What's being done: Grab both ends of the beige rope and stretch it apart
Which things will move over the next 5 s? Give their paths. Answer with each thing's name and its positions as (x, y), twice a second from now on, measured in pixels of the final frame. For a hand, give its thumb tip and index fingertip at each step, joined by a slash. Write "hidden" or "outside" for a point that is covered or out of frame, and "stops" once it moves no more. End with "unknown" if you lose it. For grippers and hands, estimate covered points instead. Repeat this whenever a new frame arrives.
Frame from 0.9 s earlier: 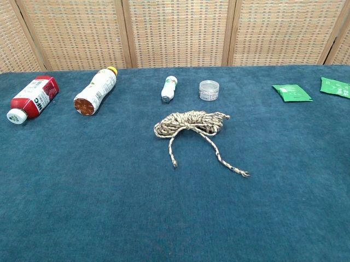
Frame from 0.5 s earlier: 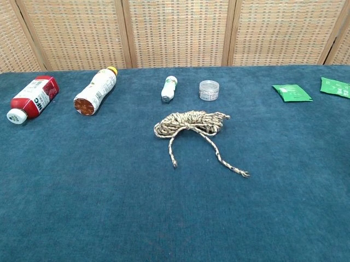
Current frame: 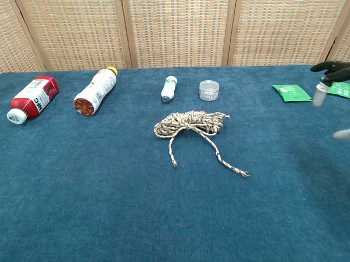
left robot hand: outside outside outside outside outside outside (34, 82)/(35, 46) (94, 124)/(117, 96) (146, 148)/(160, 134) (164, 162)/(173, 153) (173, 165)/(179, 159)
right robot hand: (333, 136)/(317, 106) (268, 161)/(261, 143) (245, 173)/(242, 159) (240, 177)/(237, 165) (237, 177)/(237, 169) (237, 167)/(239, 163) (239, 155)/(241, 152) (238, 154)/(240, 150) stops

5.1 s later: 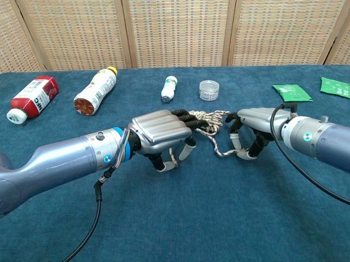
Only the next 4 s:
left robot hand: (174, 165)/(180, 159) (177, 167)/(182, 162) (178, 166)/(181, 163) (177, 164)/(178, 162) (148, 143)/(148, 141) (85, 118)/(85, 116) (46, 114)/(46, 111) (37, 126)/(64, 82) (7, 102)/(32, 49)
right robot hand: (237, 154)/(239, 150) (237, 154)/(239, 150) (237, 153)/(239, 150) (237, 153)/(239, 149) (246, 143)/(247, 140) (288, 127)/(290, 123) (329, 118)/(331, 115) (338, 127)/(321, 85) outside

